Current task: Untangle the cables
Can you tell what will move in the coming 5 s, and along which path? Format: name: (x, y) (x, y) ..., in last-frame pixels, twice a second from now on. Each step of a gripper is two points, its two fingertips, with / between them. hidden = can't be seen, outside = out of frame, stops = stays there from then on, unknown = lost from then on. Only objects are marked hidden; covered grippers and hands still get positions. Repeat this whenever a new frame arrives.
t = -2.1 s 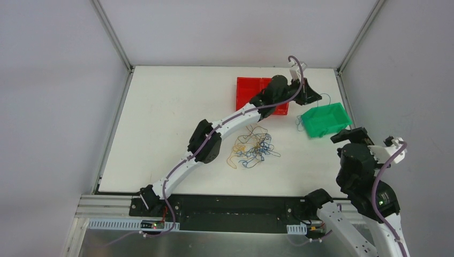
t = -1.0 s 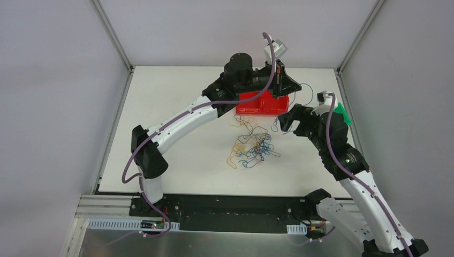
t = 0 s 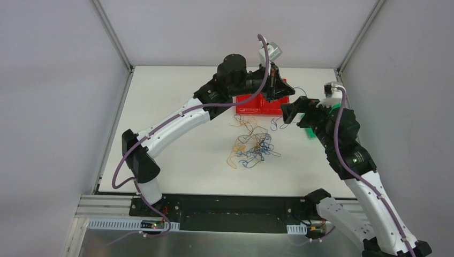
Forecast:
blue cable: (289, 112) (288, 114) (289, 115) (305, 118) (319, 120) (324, 122) (325, 123) stops
robot's left gripper: (296, 91)/(296, 91) (296, 91)/(296, 91) (278, 82)/(289, 88) (216, 95)/(232, 98) (203, 116)/(220, 119) (202, 117)/(219, 120) (202, 122)/(219, 124) (202, 122)/(219, 125) (202, 124)/(219, 127) (205, 127)/(221, 130) (214, 137)/(230, 139)
robot's right gripper: (282, 104)/(303, 104) (284, 104)/(293, 103) (290, 102)/(290, 102) (310, 103)/(310, 103) (341, 102)/(341, 102) (352, 109)/(352, 109) (329, 130)/(329, 130) (322, 133)/(322, 133) (325, 120)/(330, 127) (327, 109)/(339, 127) (321, 114)/(333, 132)

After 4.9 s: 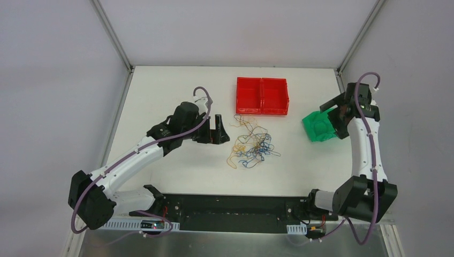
robot's left gripper: (213, 136)/(230, 138) (216, 138)/(232, 140) (217, 137)/(233, 139) (217, 137)/(233, 139) (217, 137)/(233, 139) (217, 137)/(233, 139) (217, 137)/(233, 139) (217, 137)/(233, 139) (226, 147)/(241, 149) (223, 156)/(235, 158) (228, 159)/(232, 160)
robot's right gripper: (323, 113)/(335, 132) (316, 133)/(325, 148) (321, 136)/(325, 142) (328, 130)/(328, 130) (324, 132)/(324, 132) (326, 129)/(327, 130) (329, 119)/(334, 130) (335, 107)/(341, 124) (276, 119)/(289, 127) (264, 142)/(278, 146) (263, 139)/(276, 144)

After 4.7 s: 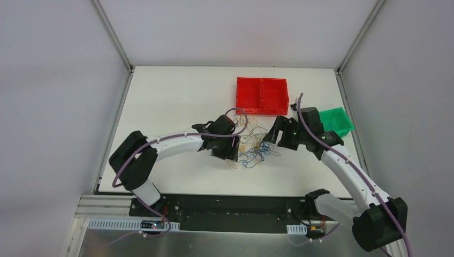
tangle of blue, yellow and black cables: (253, 144) (251, 144) (247, 144) (240, 143) (239, 143) (241, 143) (233, 143) (214, 140) (217, 142) (226, 146) (226, 146)
yellow cable: (240, 149) (238, 146) (233, 144) (225, 143) (224, 143) (221, 141) (207, 136) (199, 133) (214, 132) (226, 131) (227, 131)
robot's left gripper: (227, 158)/(237, 160) (225, 159)/(225, 159) (216, 136)/(216, 137) (208, 139)/(208, 139) (210, 141)/(210, 141) (208, 137)/(208, 137) (176, 125)/(176, 125) (182, 122)/(183, 122) (215, 121)/(215, 121) (225, 117)/(225, 117) (228, 116)/(228, 116)
robot's right gripper: (264, 139)/(277, 143) (260, 142)/(274, 146) (255, 145)/(273, 149) (257, 150)/(275, 154) (240, 147)/(257, 147) (244, 154)/(254, 154) (278, 149)/(281, 150) (264, 144)/(282, 149) (242, 138)/(257, 138) (230, 136)/(241, 127) (215, 135)/(222, 129)

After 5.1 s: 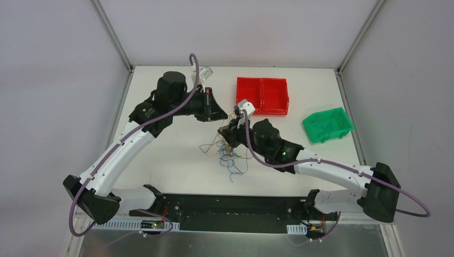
tangle of blue, yellow and black cables: (226, 146) (236, 147) (238, 149) (239, 150) (240, 153) (243, 153) (249, 151) (249, 150) (249, 150) (246, 147) (238, 148)
yellow cable: (227, 131) (239, 128) (242, 126) (243, 125) (246, 118) (254, 103) (267, 83) (267, 82) (266, 81) (263, 110) (250, 127)
robot's left gripper: (228, 115)/(228, 115) (194, 119)/(210, 118) (200, 123)/(214, 126) (225, 121)/(237, 128) (235, 125)/(241, 129) (228, 149)/(232, 150) (227, 146)/(233, 148) (237, 136)/(244, 141) (253, 143)/(254, 144) (248, 124)/(248, 124) (250, 117)/(250, 117)
robot's right gripper: (218, 129)/(219, 129) (235, 122)/(235, 122) (238, 118)/(238, 118) (240, 117)/(240, 117) (241, 117)/(241, 117) (252, 91)/(252, 91) (264, 71)/(264, 71) (260, 71)/(260, 71) (260, 70)/(260, 70) (266, 105)/(266, 105) (252, 130)/(253, 130)

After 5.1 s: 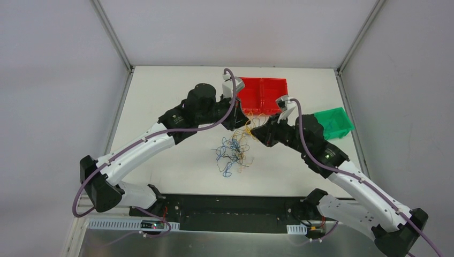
yellow cable: (247, 128) (246, 127) (245, 125) (250, 121) (252, 122) (252, 122) (252, 114) (253, 100) (255, 101) (247, 129) (244, 127)
robot's left gripper: (251, 121)/(251, 121) (253, 121)/(253, 121) (254, 120)/(254, 120) (258, 119)/(258, 119) (244, 122)/(254, 128) (225, 128)/(231, 131) (226, 126)/(232, 129) (217, 141)/(231, 147) (232, 130)/(232, 130) (237, 120)/(237, 120) (242, 119)/(242, 119)
robot's right gripper: (251, 130)/(251, 130) (245, 129)/(249, 127) (241, 129)/(245, 126) (244, 123)/(244, 123) (251, 120)/(251, 120) (255, 118)/(255, 118) (248, 125)/(248, 125) (250, 95)/(250, 95) (252, 99)/(252, 99) (246, 137)/(246, 137) (237, 131)/(237, 131)

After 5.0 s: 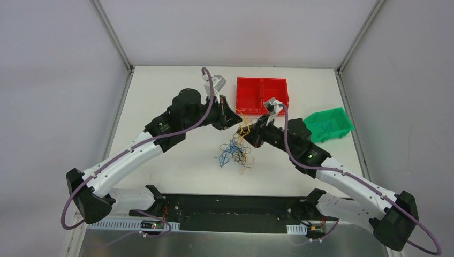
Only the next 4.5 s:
yellow cable: (243, 126) (249, 117) (254, 107) (262, 97) (270, 95) stops
robot's left gripper: (242, 118)/(242, 118) (242, 114)/(242, 114) (244, 115)/(244, 115) (262, 86)/(262, 86) (272, 81)/(273, 81) (268, 85)/(276, 85) (267, 71)/(278, 71) (243, 71)/(255, 70) (205, 95)/(219, 97) (196, 121)/(211, 122)
robot's right gripper: (237, 131)/(237, 131) (237, 132)/(238, 132) (242, 131)/(242, 131) (264, 98)/(264, 98) (276, 90)/(276, 90) (278, 95)/(278, 95) (281, 98)/(281, 98) (279, 94)/(279, 94) (277, 102)/(279, 102) (272, 87)/(289, 93)

